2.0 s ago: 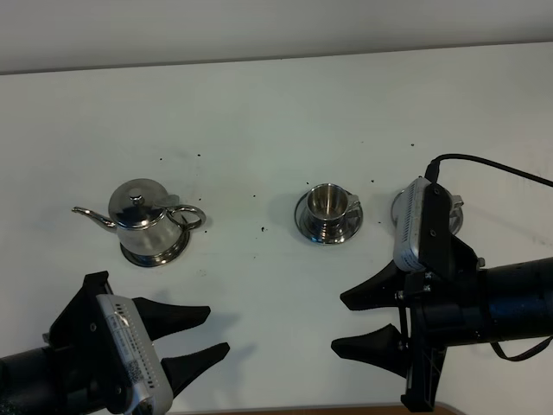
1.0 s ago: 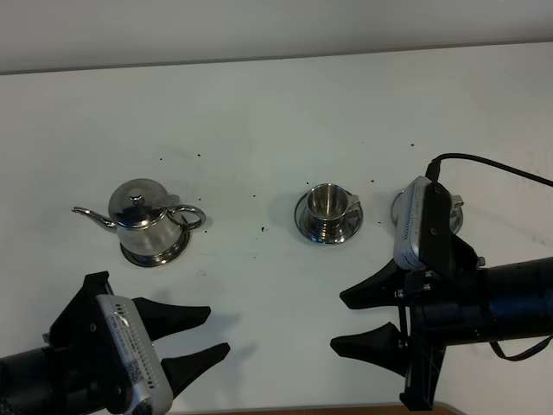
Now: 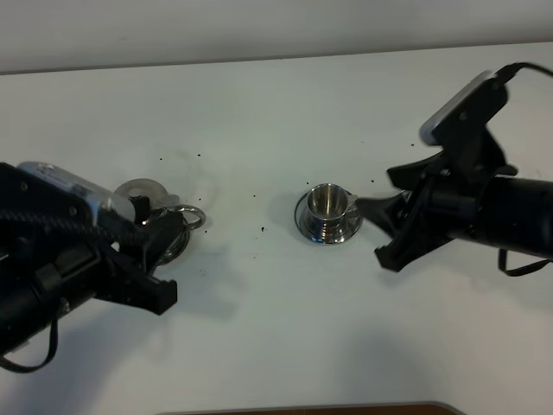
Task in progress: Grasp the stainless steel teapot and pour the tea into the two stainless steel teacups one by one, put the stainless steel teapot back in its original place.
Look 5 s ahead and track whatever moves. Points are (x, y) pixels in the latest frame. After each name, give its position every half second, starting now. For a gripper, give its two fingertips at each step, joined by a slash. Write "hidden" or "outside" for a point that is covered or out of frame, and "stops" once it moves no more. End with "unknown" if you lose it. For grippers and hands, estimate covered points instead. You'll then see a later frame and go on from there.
left gripper: (148, 200)/(182, 215) (145, 150)/(180, 161) (187, 132)/(218, 150) (175, 184)/(201, 205) (103, 242)/(127, 253) (95, 240)/(118, 246) (99, 237)/(122, 244) (117, 226)/(140, 234) (140, 211)/(161, 221) (144, 207)/(165, 217) (152, 199)/(172, 210)
right gripper: (387, 172)/(355, 203) (448, 127)/(406, 149) (443, 120)/(402, 141) (439, 127)/(401, 149) (416, 160)/(385, 183) (393, 221)/(373, 255) (515, 192)/(486, 236) outside outside outside outside

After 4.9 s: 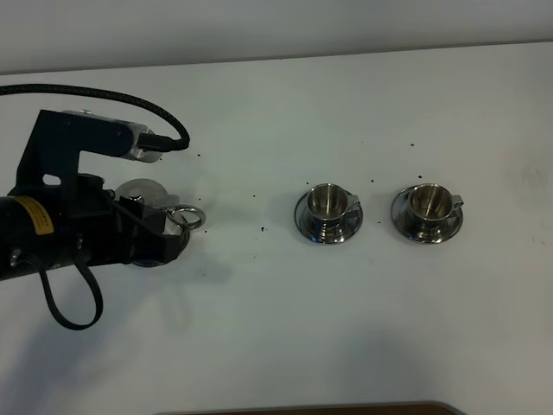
left gripper: (144, 207)/(166, 217) (177, 172)/(191, 190) (200, 157)/(197, 189) (207, 151)/(200, 188) (212, 154)/(214, 179) (199, 170)/(220, 186) (180, 193)/(218, 198) (171, 211)/(213, 216) (180, 226)/(214, 233) (173, 255)/(195, 261) (150, 269)/(169, 276)

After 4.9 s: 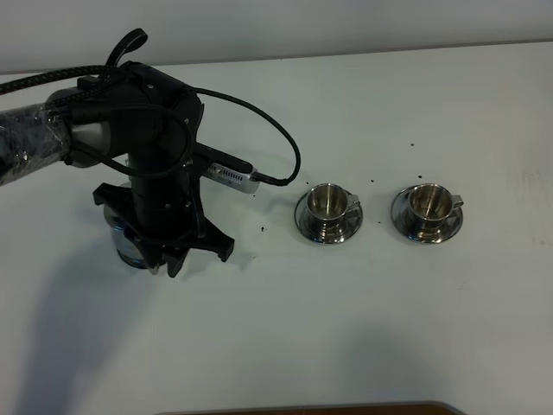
left gripper: (153, 270)/(173, 277) (133, 266)/(152, 275) (130, 264)/(149, 274) (116, 280)/(139, 289) (97, 301)/(124, 307) (82, 324)/(109, 324) (92, 289)/(121, 290) (99, 282)/(126, 280) (106, 274)/(132, 270) (109, 271)/(136, 266) (110, 272)/(139, 267)

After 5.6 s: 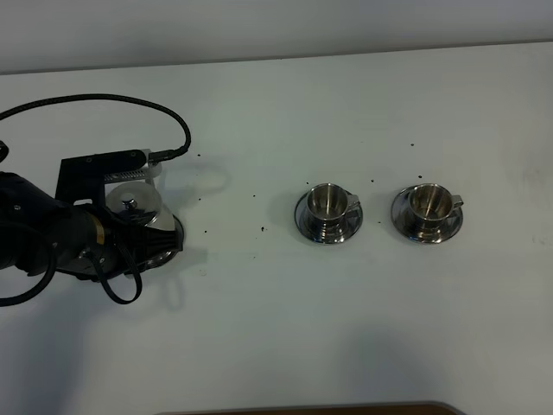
stainless steel teapot: (138, 220) (138, 220) (138, 220) (138, 220) (138, 220) (138, 217) (135, 213) stops
left gripper: (111, 272)/(143, 268) (110, 276)/(144, 271) (109, 280)/(145, 274) (109, 278)/(143, 272) (110, 268)/(137, 264) (114, 263)/(138, 259) (121, 257)/(140, 254) (124, 254)/(142, 252) (124, 253)/(142, 251) (123, 251)/(141, 251) (118, 256)/(139, 255)

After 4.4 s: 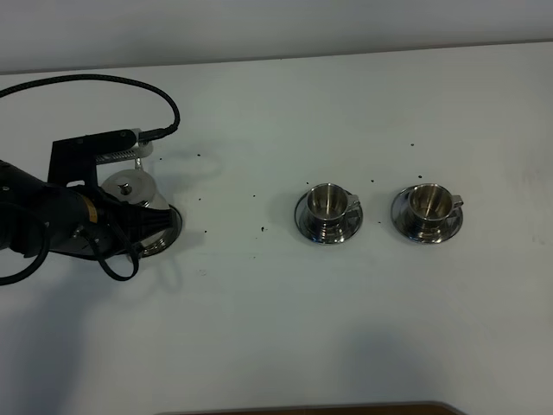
stainless steel teapot: (137, 207) (135, 210) (132, 213) stops
left gripper: (124, 251)/(142, 250) (120, 255)/(140, 254) (111, 263)/(135, 262) (102, 272)/(130, 271) (100, 257)/(127, 257) (96, 256)/(123, 255) (96, 255)/(123, 256) (98, 254)/(123, 257) (101, 253)/(122, 257) (103, 253)/(120, 256) (104, 252)/(117, 255)

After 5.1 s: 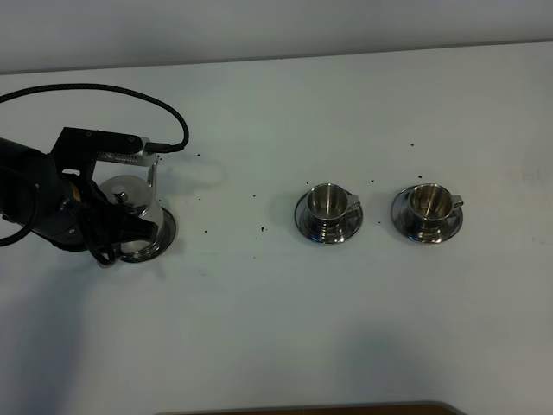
stainless steel teapot: (129, 214) (129, 212) (131, 210) (133, 206) (130, 200) (128, 198) (127, 200) (125, 200) (134, 188) (156, 173) (211, 152)
left gripper: (105, 252)/(117, 255) (106, 250)/(117, 254) (107, 248)/(119, 251) (110, 244)/(121, 247) (106, 239)/(117, 243) (103, 238)/(114, 241) (101, 238)/(112, 241) (97, 236)/(108, 239) (106, 224)/(117, 228) (128, 210)/(139, 214) (180, 176)/(190, 181)

